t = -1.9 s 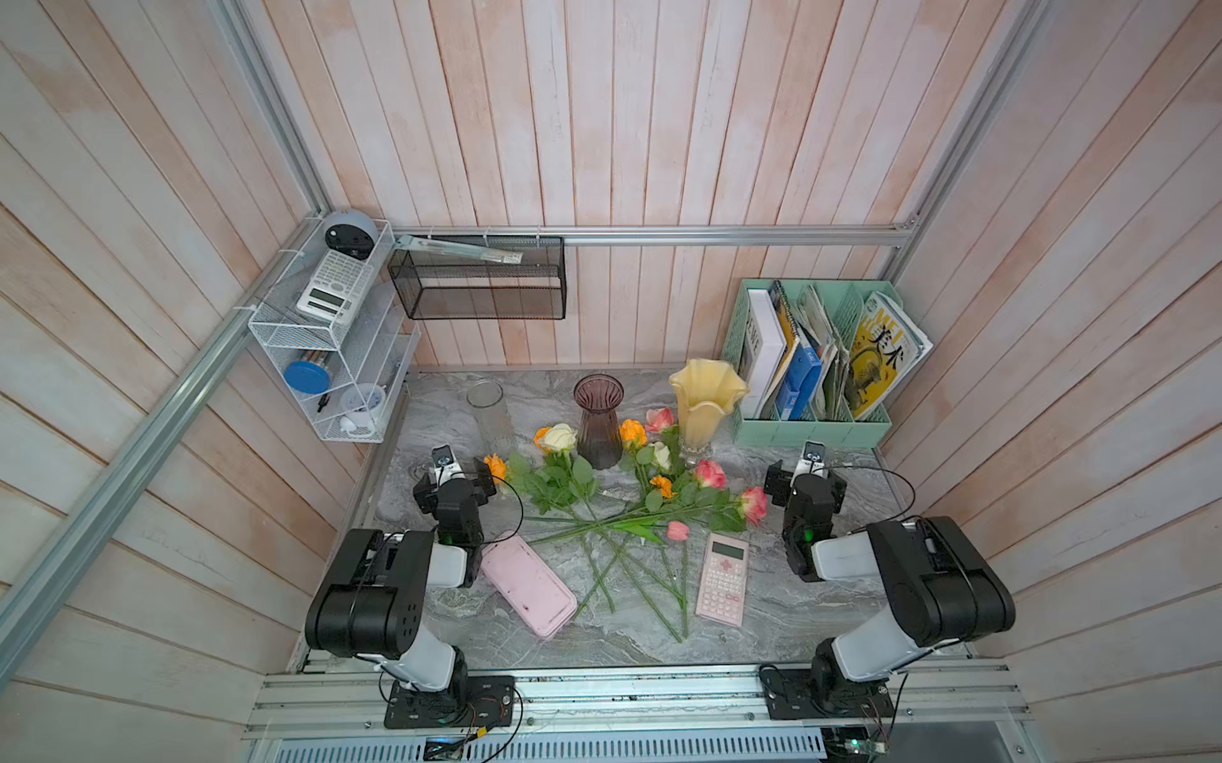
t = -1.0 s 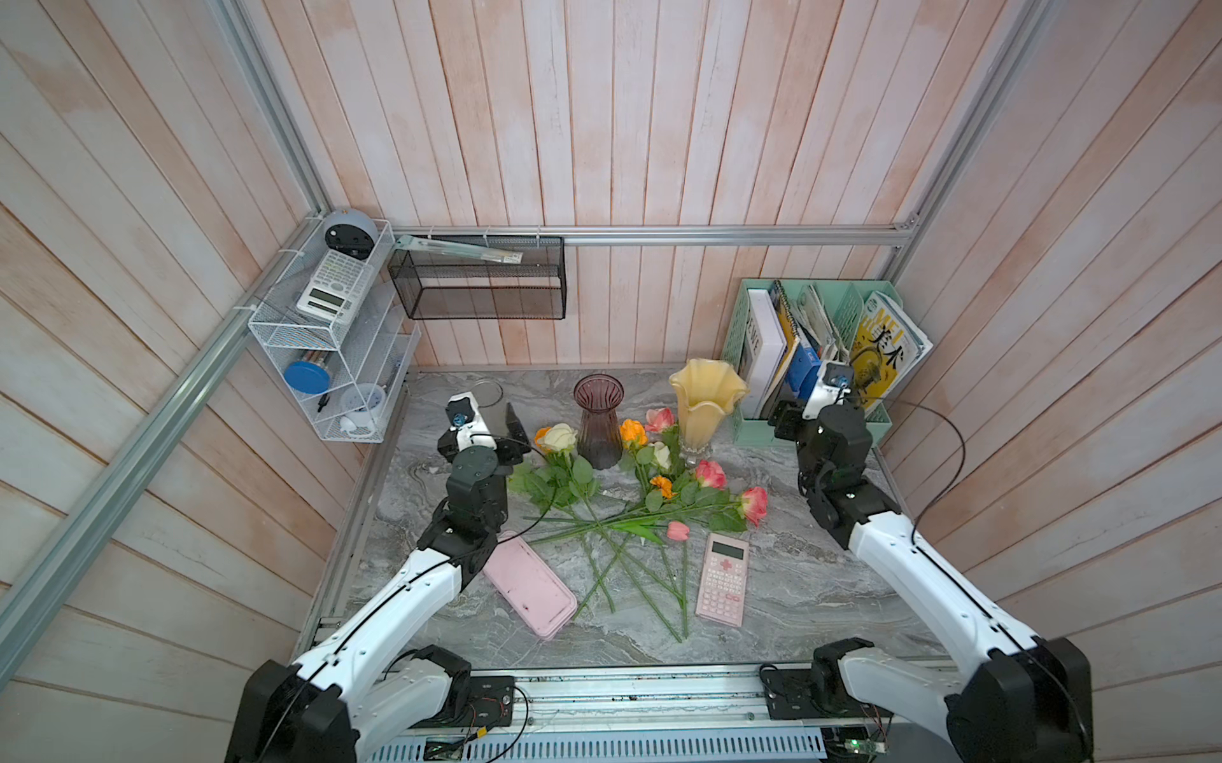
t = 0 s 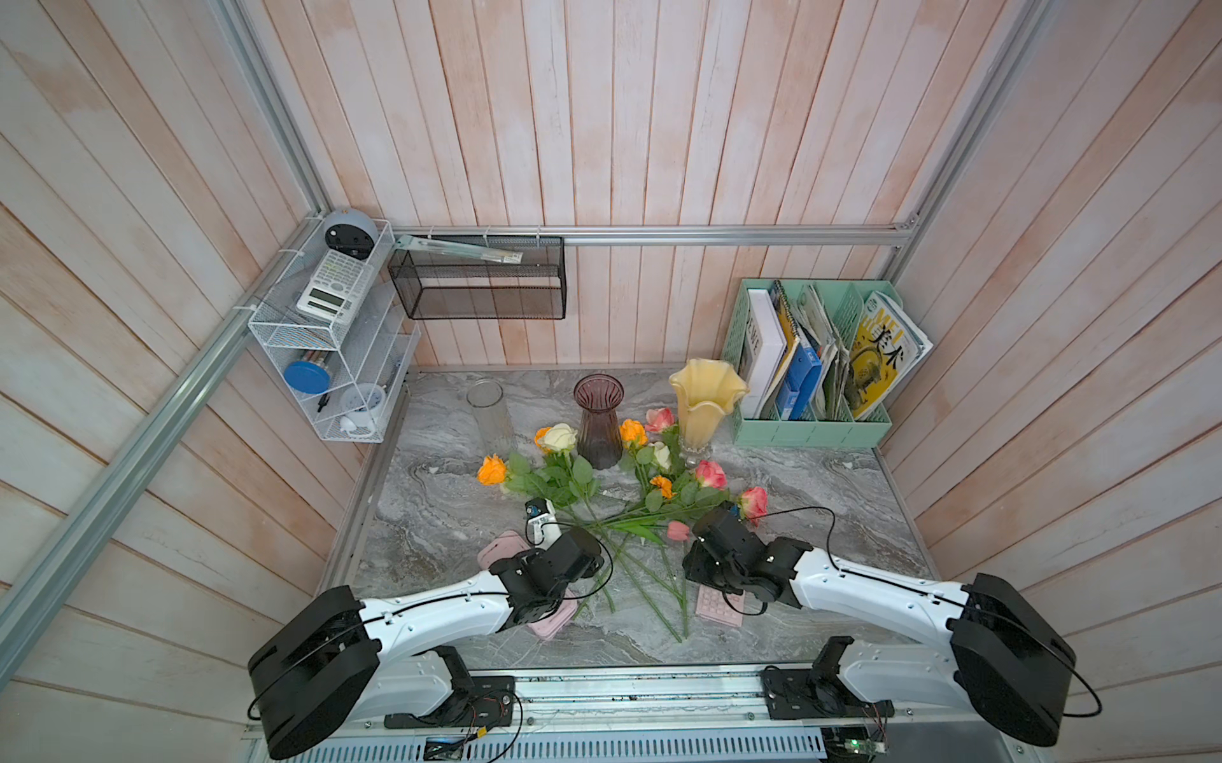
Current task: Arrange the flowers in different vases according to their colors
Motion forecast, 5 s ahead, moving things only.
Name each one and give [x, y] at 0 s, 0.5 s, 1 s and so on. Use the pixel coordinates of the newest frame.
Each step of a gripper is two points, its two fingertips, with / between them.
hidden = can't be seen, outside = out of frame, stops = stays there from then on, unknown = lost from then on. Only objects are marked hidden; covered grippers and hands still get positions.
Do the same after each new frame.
pink case: [527, 586] [492, 584] [470, 584] [467, 584] [464, 584] [462, 585] stops
robot's left gripper: [559, 549]/[586, 538] [528, 565]/[553, 551] [488, 558]/[521, 539] [497, 551]/[532, 535] [501, 549]/[536, 533] [501, 549]/[536, 533] [500, 550]/[535, 534] [498, 557]/[533, 541] [496, 562]/[531, 545] [497, 563]/[531, 546] [506, 546]/[543, 530]
robot's right gripper: [684, 562]/[703, 569] [731, 550]/[750, 563] [694, 564]/[714, 574] [682, 587]/[700, 600] [697, 580]/[713, 595] [735, 575]/[753, 590] [680, 568]/[691, 576] [682, 577]/[694, 587] [707, 579]/[722, 589] [766, 567]/[781, 582] [703, 514]/[723, 521]

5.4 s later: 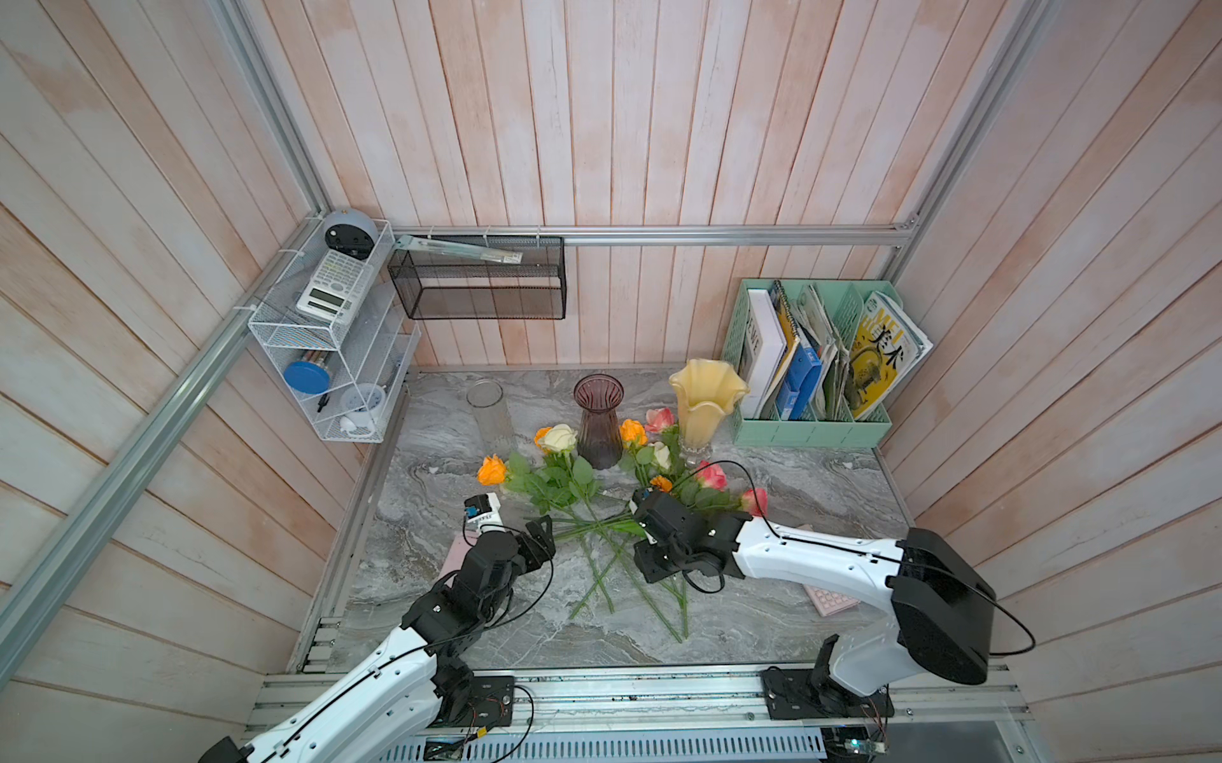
white rose: [598, 509] [598, 509] [598, 509] [598, 509] [598, 507] [596, 491] [596, 416] [715, 285] [771, 218] [789, 233] [794, 265]
robot's right gripper: [636, 562]/[652, 555] [613, 568]/[627, 559] [612, 562]/[626, 553] [618, 562]/[624, 558] [619, 560]/[622, 557] [622, 543]/[626, 541] [621, 493]/[624, 491] [684, 376]/[689, 375] [687, 322]/[691, 322] [755, 309]/[758, 310] [735, 342]/[739, 343]

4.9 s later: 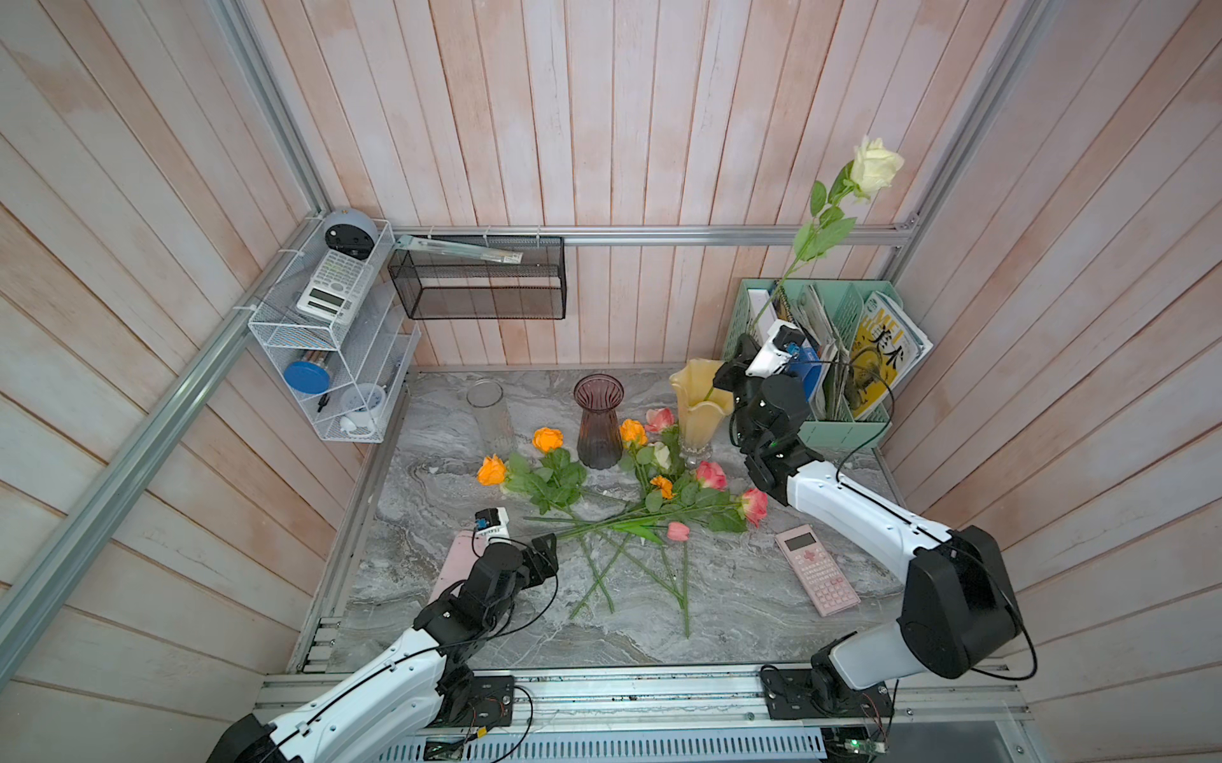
white rose: [800, 258] [782, 301] [787, 346] [797, 360] stops
robot's left gripper: [515, 549]/[554, 537] [515, 549]/[553, 537] [515, 549]/[553, 538] [542, 532]/[581, 530] [588, 510]/[627, 528] [583, 513]/[616, 537] [580, 506]/[611, 529] [588, 501]/[615, 521] [594, 504]/[616, 521] [600, 507]/[618, 523] [605, 511]/[617, 521]
robot's right gripper: [741, 335]/[745, 336] [727, 356]/[730, 357] [718, 361]/[740, 367] [723, 368]/[748, 371] [687, 466]/[710, 463] [693, 488]/[717, 486] [696, 496]/[719, 495] [701, 498]/[723, 497] [707, 499]/[729, 499] stops

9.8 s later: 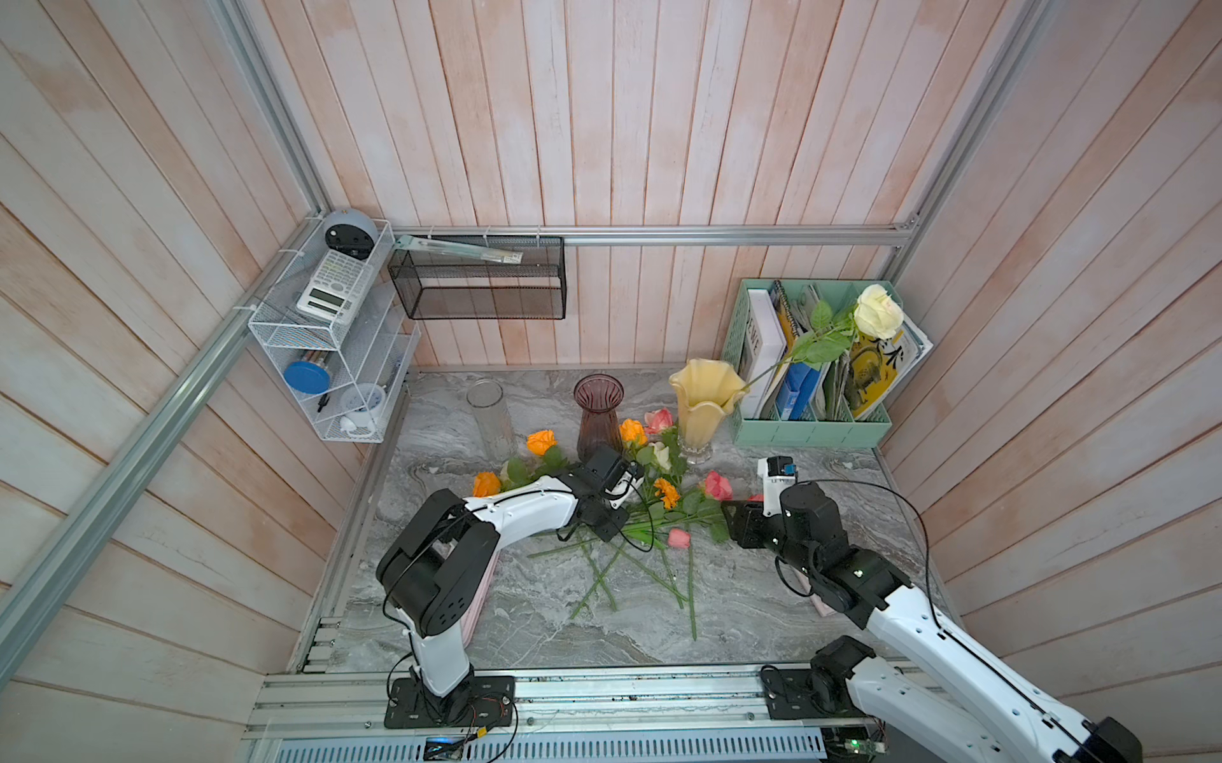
pink rose: [647, 515] [647, 515] [638, 501] [634, 490] [630, 492] [624, 464] [622, 435] [623, 402] [634, 388] stops
orange rose: [632, 515] [632, 515] [627, 503] [624, 492] [615, 486] [626, 492] [609, 479] [610, 452] [618, 453] [621, 461] [620, 467]
robot's left gripper: [607, 514]/[620, 526] [611, 519]/[620, 527] [616, 520]/[619, 523] [617, 503]/[620, 507] [601, 502]/[604, 504] [609, 482]/[612, 484] [604, 460]/[607, 462] [605, 436]/[608, 438] [604, 417]/[608, 418] [622, 424]/[626, 426] [621, 430]/[625, 432]
robot's right gripper: [722, 504]/[745, 505] [723, 504]/[745, 504] [724, 504]/[747, 505] [724, 505]/[747, 506] [723, 509]/[746, 510] [720, 509]/[742, 511] [715, 508]/[736, 510] [697, 503]/[716, 503] [675, 501]/[692, 498] [651, 519]/[670, 502] [636, 482]/[658, 463]

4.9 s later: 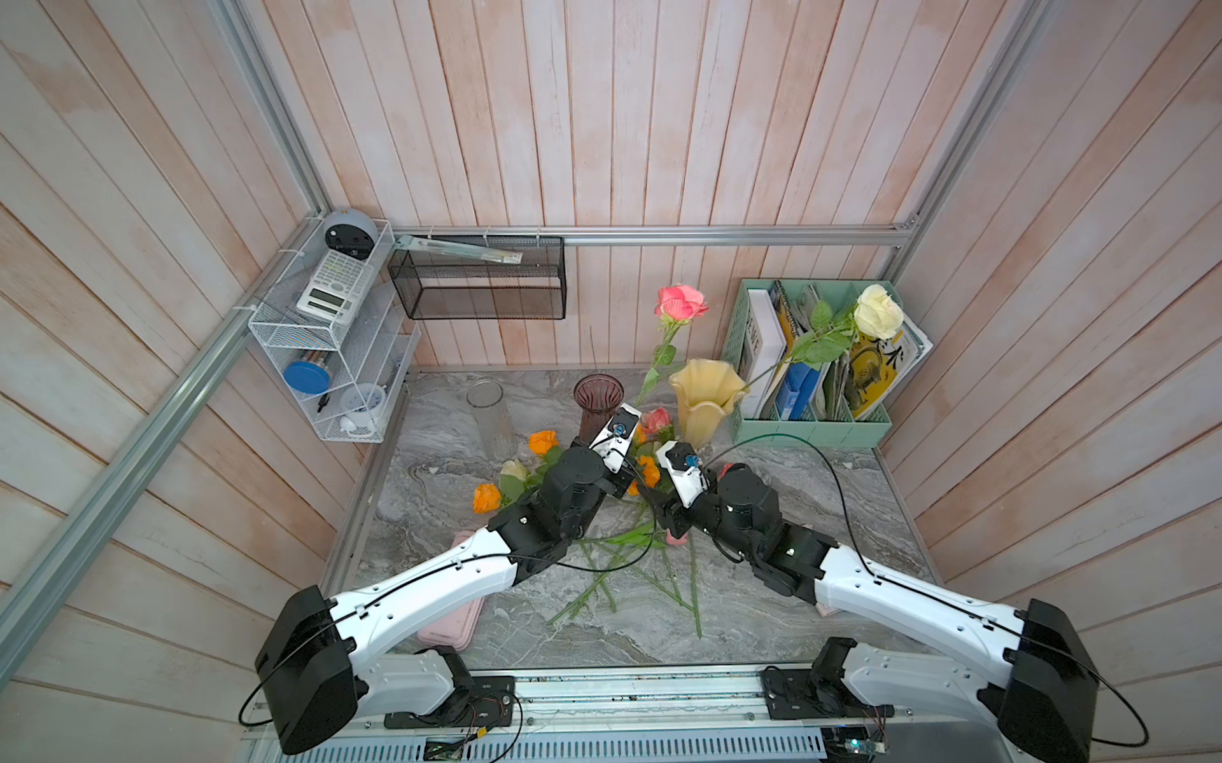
pink rose: [642, 389] [643, 400] [653, 413] [661, 423] [660, 427] [655, 422] [647, 405] [638, 387] [648, 386] [655, 385] hidden
orange rose: [621, 465] [617, 473] [620, 487] [623, 498] [622, 502] [617, 496] [609, 482] [601, 467] [624, 476] [643, 471] [653, 437]
robot's left gripper: [621, 429]/[625, 431] [616, 438]/[620, 441] [621, 447]/[625, 450] [627, 457]/[629, 460] [629, 461]/[632, 463] [629, 463]/[631, 465] [627, 458]/[630, 460] [616, 426]/[619, 428] [639, 440]/[642, 442] [639, 441]/[643, 443] [634, 484]/[639, 489]
robot's right gripper: [638, 486]/[659, 467] [674, 438]/[700, 421] [633, 336]/[653, 320] [599, 384]/[610, 370] [592, 407]/[600, 390] [587, 408]/[596, 394] [604, 392]/[605, 390] [670, 363]/[672, 361] [637, 343]/[638, 342] [614, 334]/[616, 333] [630, 310]/[631, 309]

